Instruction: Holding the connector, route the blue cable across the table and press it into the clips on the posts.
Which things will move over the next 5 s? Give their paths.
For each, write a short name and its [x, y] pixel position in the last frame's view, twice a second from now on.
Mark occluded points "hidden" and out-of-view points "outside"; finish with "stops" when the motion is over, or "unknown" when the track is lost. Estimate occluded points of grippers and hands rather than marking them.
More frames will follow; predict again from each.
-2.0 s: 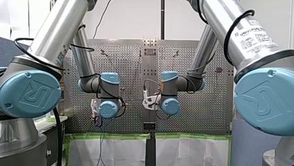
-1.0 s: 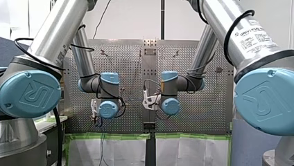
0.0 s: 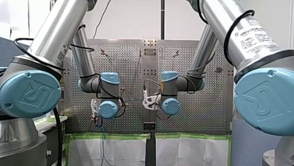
blue cable with connector: [109, 120] [109, 120] [109, 120] [109, 120] [109, 120] [109, 121] [108, 122] [107, 119] [106, 116] [100, 112] [97, 107]
robot's left gripper: [120, 100] [120, 100] [120, 100] [120, 101] [120, 101] [120, 101] [120, 101] [118, 100] [110, 91] [104, 81] [101, 71]
robot's right gripper: [157, 99] [157, 99] [157, 99] [157, 99] [157, 99] [157, 103] [160, 114] [155, 105] [148, 85] [143, 73] [136, 67]

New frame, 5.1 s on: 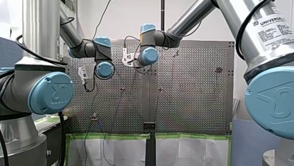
blue cable with connector: [97, 106] [94, 104] [91, 101] stops
robot's left gripper: [101, 69] [98, 56] [93, 48] [95, 52] [93, 49] [94, 52] [91, 53] [95, 55] [92, 58] [89, 61] [92, 62]
robot's right gripper: [135, 65] [133, 58] [130, 60] [128, 58] [127, 55] [126, 50] [124, 50] [126, 43] [127, 47] [127, 48] [128, 52]

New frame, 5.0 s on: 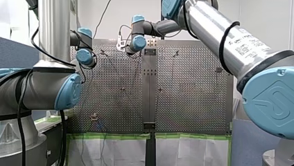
blue cable with connector: [93, 100] [94, 100] [95, 100] [96, 100] [96, 100] [97, 100] [96, 101] [93, 101] [95, 104] [95, 105] [95, 107]
robot's left gripper: [92, 62] [92, 57] [97, 54] [103, 48] [108, 48] [111, 48] [111, 56] [109, 55] [108, 61] [107, 73] [105, 87]
robot's right gripper: [128, 52] [130, 55] [131, 55] [131, 55] [130, 55] [131, 55] [130, 55] [130, 55] [131, 63] [132, 72] [133, 81]

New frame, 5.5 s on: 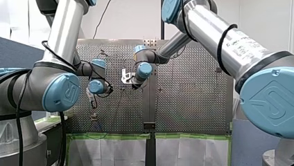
blue cable with connector: [95, 109] [95, 109] [96, 108] [96, 106] [95, 106] [95, 106] [95, 106] [95, 106] [96, 104] [97, 98] [99, 92]
robot's right gripper: [134, 86] [138, 91] [140, 91] [138, 87] [137, 89] [137, 89] [135, 86] [138, 91] [142, 91] [145, 91] [147, 91]

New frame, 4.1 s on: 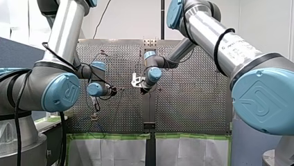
blue cable with connector: [96, 104] [98, 97] [99, 92] [100, 90] [100, 90] [101, 90] [101, 90] [102, 90] stops
robot's left gripper: [115, 90] [116, 91] [114, 89] [112, 92] [112, 90] [115, 87] [117, 93] [127, 84] [134, 87] [134, 83] [133, 89]
robot's right gripper: [142, 91] [146, 91] [147, 91] [146, 91] [146, 91] [145, 90] [144, 90] [144, 86] [146, 86] stops

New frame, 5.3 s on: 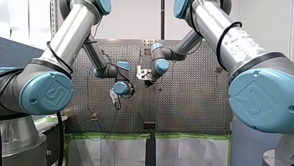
blue cable with connector: [103, 89] [104, 88] [106, 84] [107, 81] [109, 79] [110, 78] [111, 78] [112, 78] [113, 78] stops
robot's left gripper: [132, 89] [132, 86] [130, 77] [130, 67] [131, 52] [133, 57] [132, 56] [130, 58] [128, 59] [129, 61] [131, 58]
robot's right gripper: [146, 84] [146, 83] [148, 72] [149, 57] [150, 42] [150, 47] [152, 48] [155, 52] [158, 52] [159, 52] [163, 53]

